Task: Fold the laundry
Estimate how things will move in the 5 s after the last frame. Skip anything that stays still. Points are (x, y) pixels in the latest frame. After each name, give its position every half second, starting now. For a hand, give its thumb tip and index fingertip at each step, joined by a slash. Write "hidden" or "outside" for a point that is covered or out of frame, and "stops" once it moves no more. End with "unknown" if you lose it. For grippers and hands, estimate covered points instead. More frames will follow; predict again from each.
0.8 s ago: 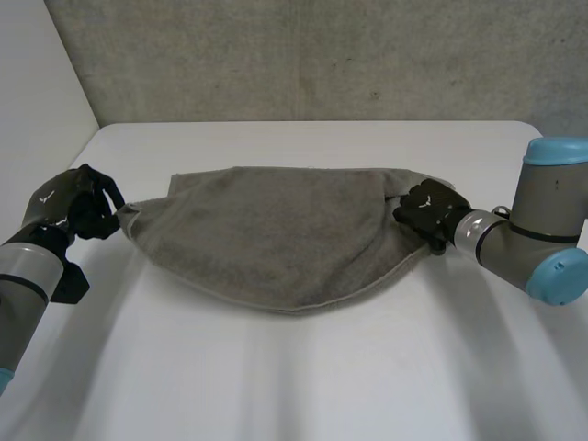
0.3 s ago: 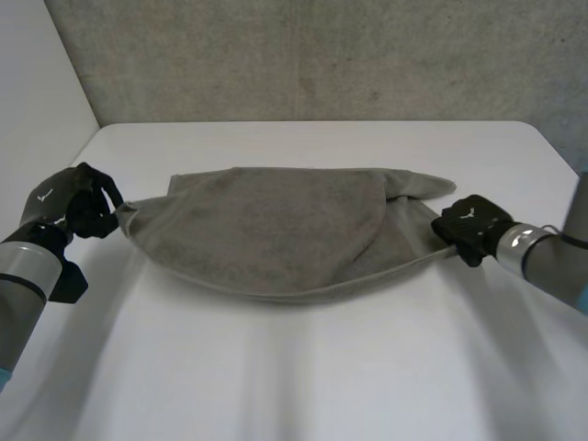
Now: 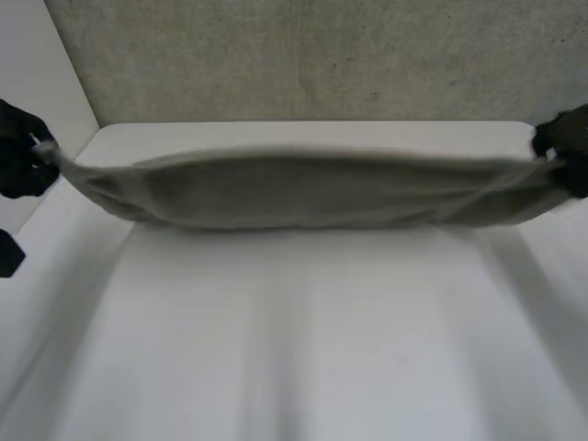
gray towel: (311, 189) (325, 280) (325, 271) (324, 261) (323, 254) (323, 254) (333, 255) (338, 258) (343, 262) (344, 267) (343, 269)
left robot hand: (53, 167)/(53, 147) (104, 271)/(111, 258) (118, 267)/(116, 237) (131, 263)/(122, 216) (143, 254)/(126, 189) (148, 226)/(126, 136) (156, 238)/(138, 148) (158, 243)/(142, 153) (159, 245)/(143, 156) (163, 248)/(148, 160) (164, 250)/(150, 162)
right robot hand: (560, 175)/(537, 152) (545, 283)/(535, 272) (522, 255)/(504, 228) (498, 227)/(473, 183) (486, 215)/(455, 157) (521, 266)/(489, 201) (522, 256)/(513, 236) (406, 276)/(398, 263) (261, 303)/(248, 289) (306, 265)/(289, 221) (325, 246)/(308, 196)

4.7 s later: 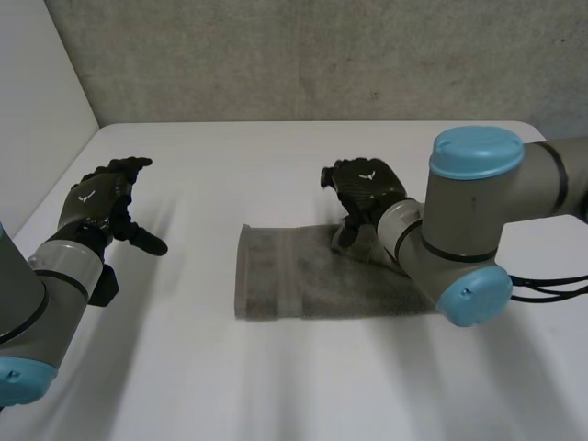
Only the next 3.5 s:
gray towel: (344, 269) (343, 269) (342, 268) (341, 267) (339, 267) (338, 266) (315, 260) (295, 266)
left robot hand: (164, 250)/(150, 162) (164, 250)/(150, 162) (164, 250)/(150, 162) (170, 249)/(157, 160) (197, 242)/(191, 149) (223, 235)/(226, 139) (223, 208)/(229, 104) (220, 206)/(226, 103)
right robot hand: (343, 243)/(324, 184) (313, 248)/(297, 204) (284, 253)/(269, 225) (277, 262)/(263, 243) (361, 285)/(341, 248) (445, 309)/(420, 254) (332, 270)/(318, 240) (298, 268)/(265, 224)

